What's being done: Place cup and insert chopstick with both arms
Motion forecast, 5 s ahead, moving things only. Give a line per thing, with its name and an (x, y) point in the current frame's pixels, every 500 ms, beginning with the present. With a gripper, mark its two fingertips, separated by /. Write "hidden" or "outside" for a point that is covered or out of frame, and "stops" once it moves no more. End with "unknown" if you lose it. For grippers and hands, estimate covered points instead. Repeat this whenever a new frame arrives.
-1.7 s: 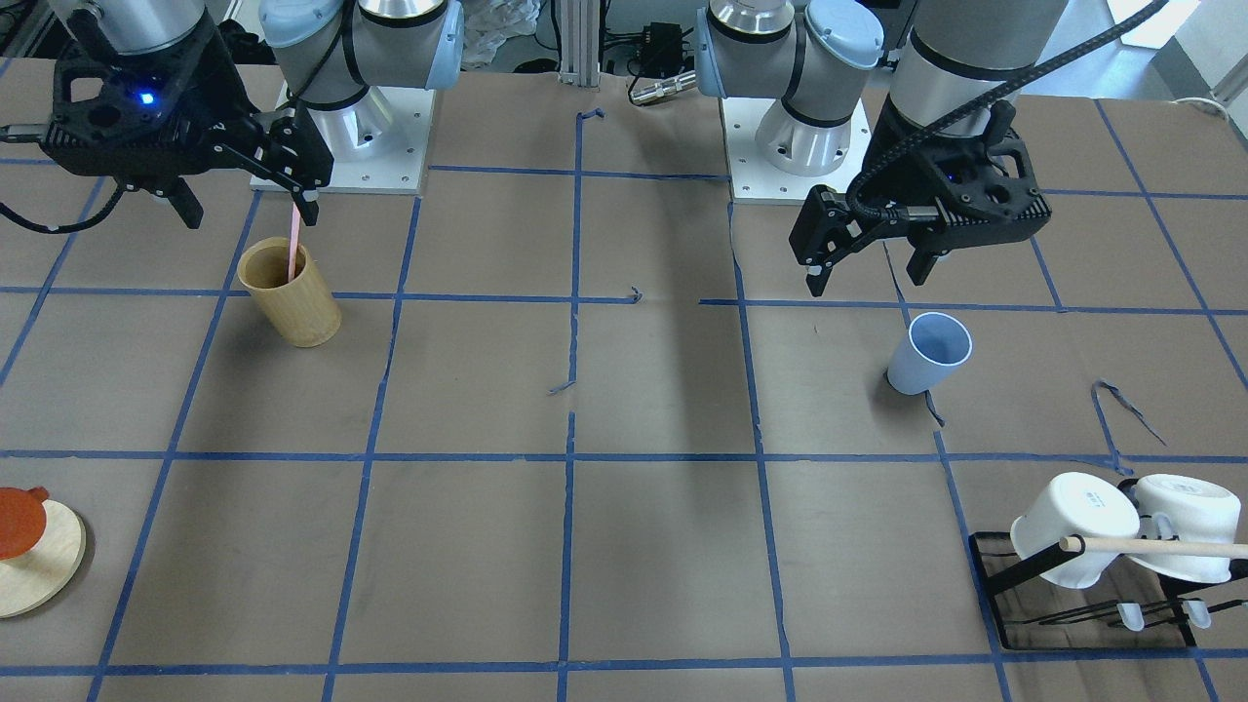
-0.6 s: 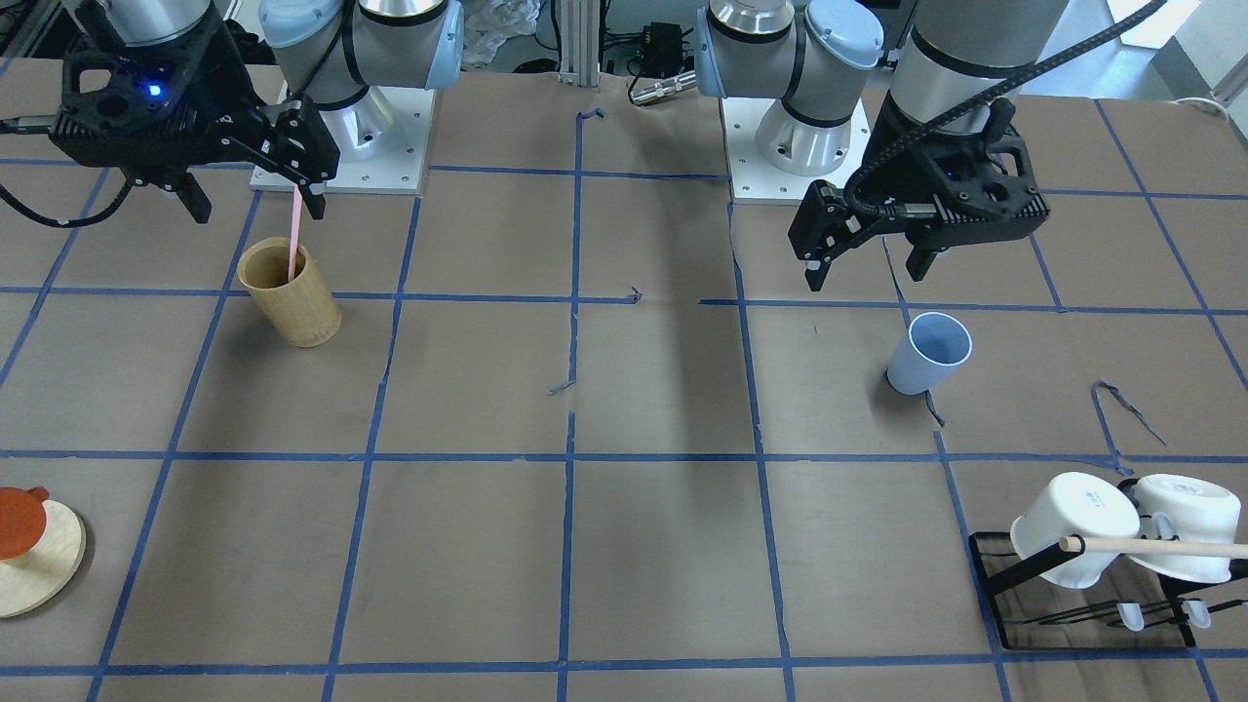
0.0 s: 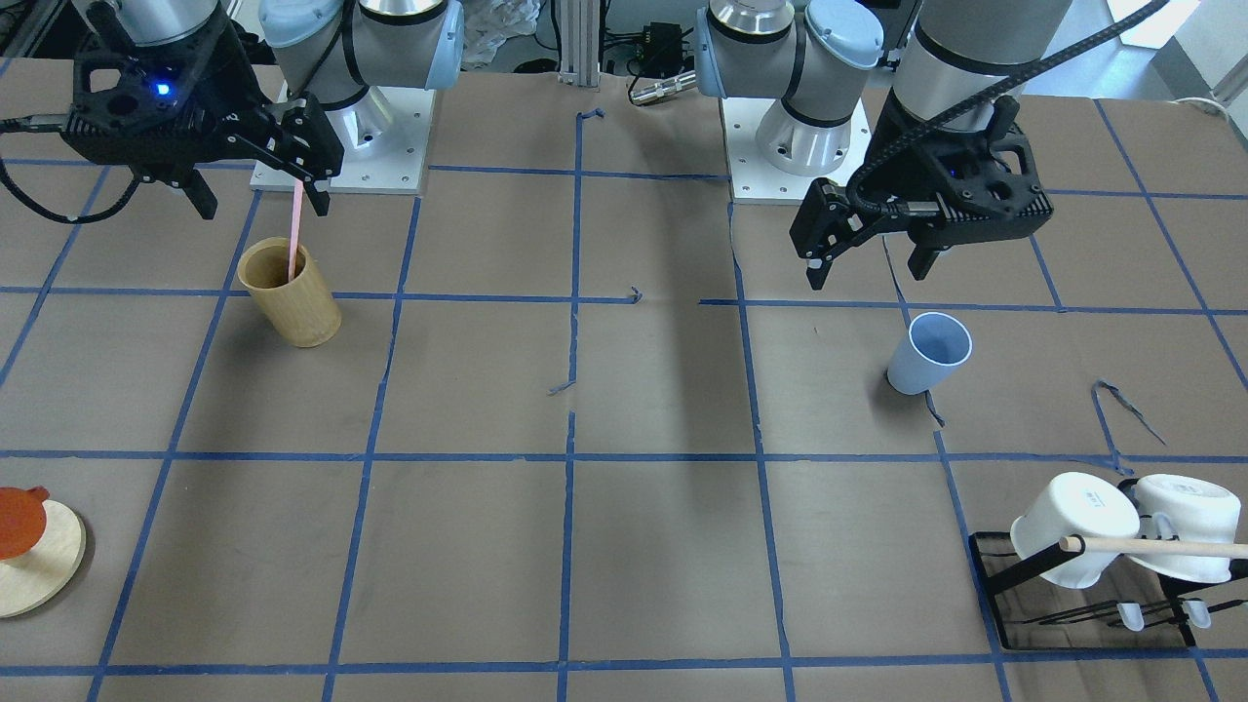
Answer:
robot's left gripper: (909, 273)/(817, 283) (910, 273)/(817, 283) (909, 274)/(816, 284) (904, 272)/(812, 282) (917, 270)/(825, 281) (942, 260)/(848, 276) (925, 259)/(830, 270) (1005, 272)/(916, 273) (1050, 288)/(973, 280) (1049, 324)/(979, 316) (1017, 331)/(955, 325)
robot's right gripper: (321, 213)/(218, 215) (325, 211)/(224, 213) (326, 211)/(225, 213) (326, 211)/(225, 213) (327, 212)/(227, 213) (328, 213)/(228, 213) (327, 215)/(227, 215) (328, 214)/(229, 214) (326, 214)/(227, 214) (282, 207)/(193, 195) (279, 202)/(205, 178)

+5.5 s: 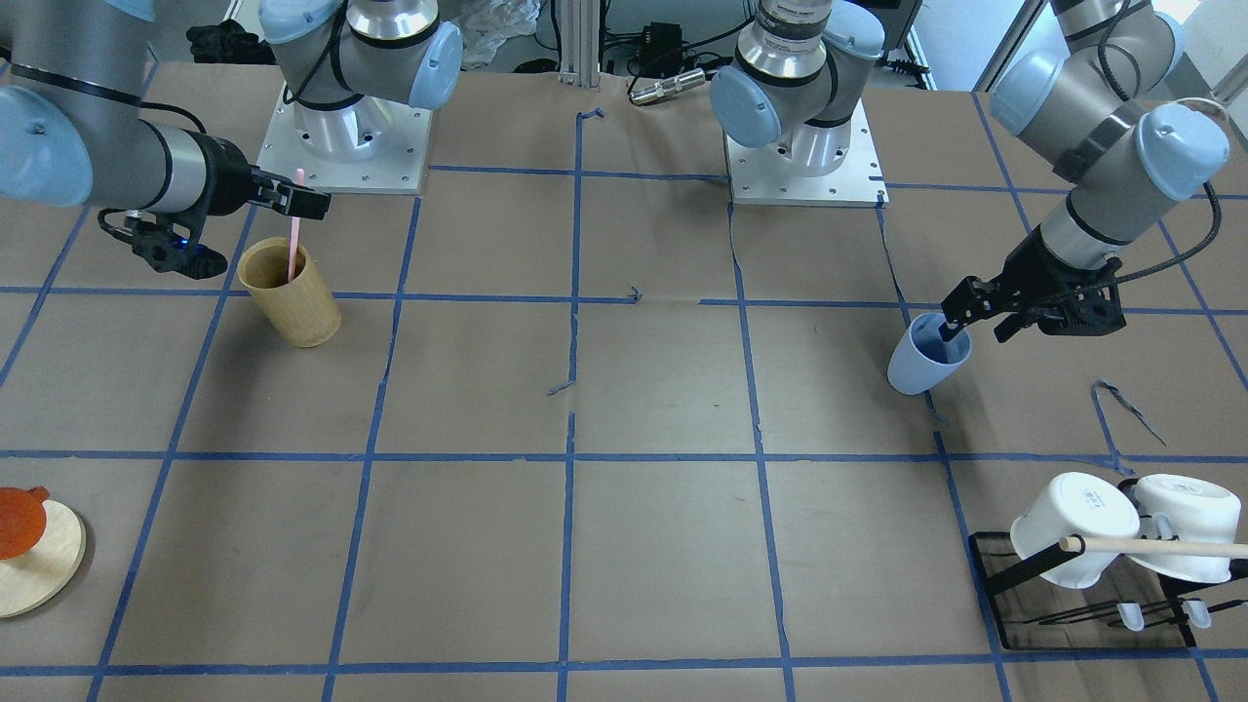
light blue cup: (928, 353) (930, 356) (874, 366) (778, 389) (681, 455) (620, 497) (600, 515) (583, 528) stops
pink chopstick: (293, 253) (293, 253) (293, 253) (292, 254) (290, 255) (287, 252) (285, 244) (281, 232) (294, 225) (317, 233) (392, 290)
robot's left gripper: (997, 336)/(942, 336) (962, 347)/(952, 347) (929, 354)/(925, 354) (798, 368)/(794, 369) (698, 416)/(694, 418) (628, 488)/(624, 490) (606, 499)/(602, 501) (612, 502)/(588, 514) (699, 490)/(622, 518) (898, 421)/(808, 434) (942, 299)/(851, 305)
robot's right gripper: (324, 201)/(259, 175) (330, 202)/(276, 173) (322, 202)/(290, 184) (318, 202)/(295, 188) (309, 199)/(302, 195) (300, 201)/(295, 197) (298, 191)/(292, 187) (305, 167)/(299, 163) (294, 140)/(289, 136) (321, 152)/(317, 147) (395, 226)/(393, 220)

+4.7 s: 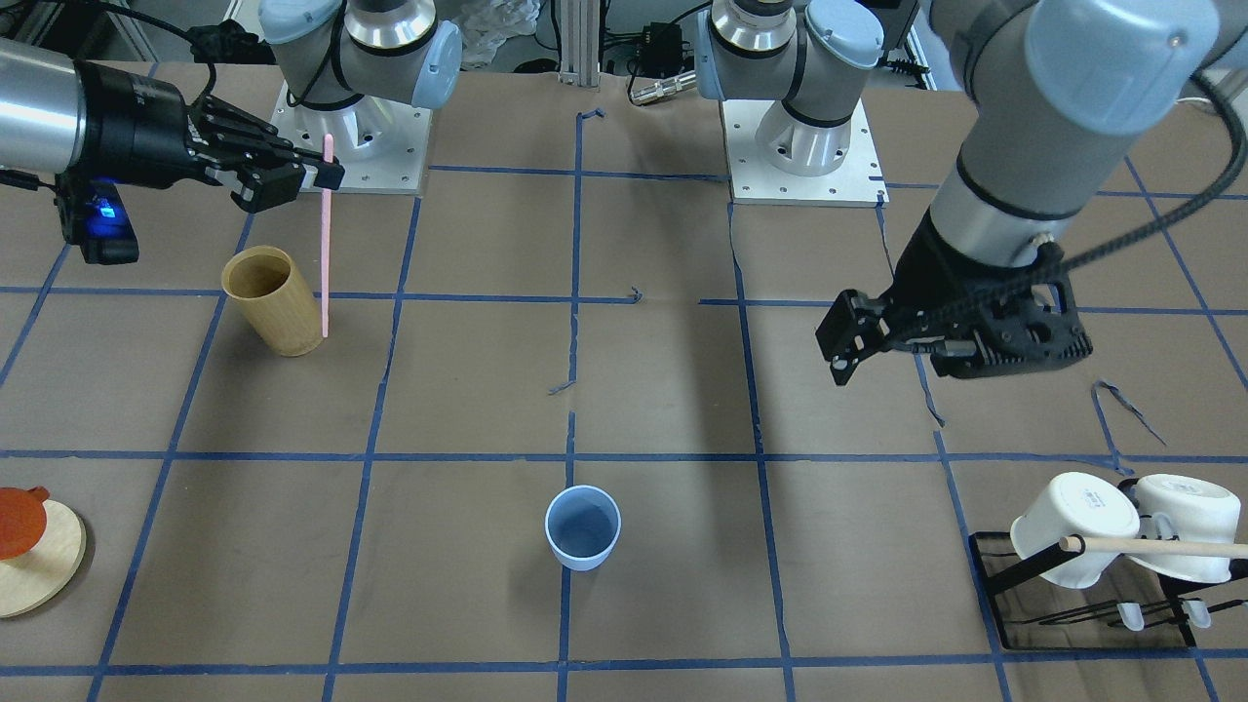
pink chopstick: (326, 236) (427, 318) (499, 401) (530, 438) (547, 458) (565, 478) (576, 485) (584, 484) stops
robot's left gripper: (930, 371)/(838, 381) (946, 290)/(853, 293) (950, 289)/(855, 291) (953, 294)/(856, 296) (958, 294)/(860, 296) (960, 294)/(863, 296) (964, 303)/(867, 306) (973, 299)/(878, 306) (968, 294)/(873, 300) (968, 293)/(872, 299) (972, 285)/(876, 290)
robot's right gripper: (342, 176)/(338, 171) (443, 263)/(442, 256) (520, 353)/(520, 345) (546, 412)/(545, 403) (578, 428)/(578, 419) (584, 432)/(583, 424) (582, 453)/(576, 405) (546, 461)/(532, 377) (483, 415)/(460, 343) (401, 337)/(335, 297) (321, 279)/(223, 269)

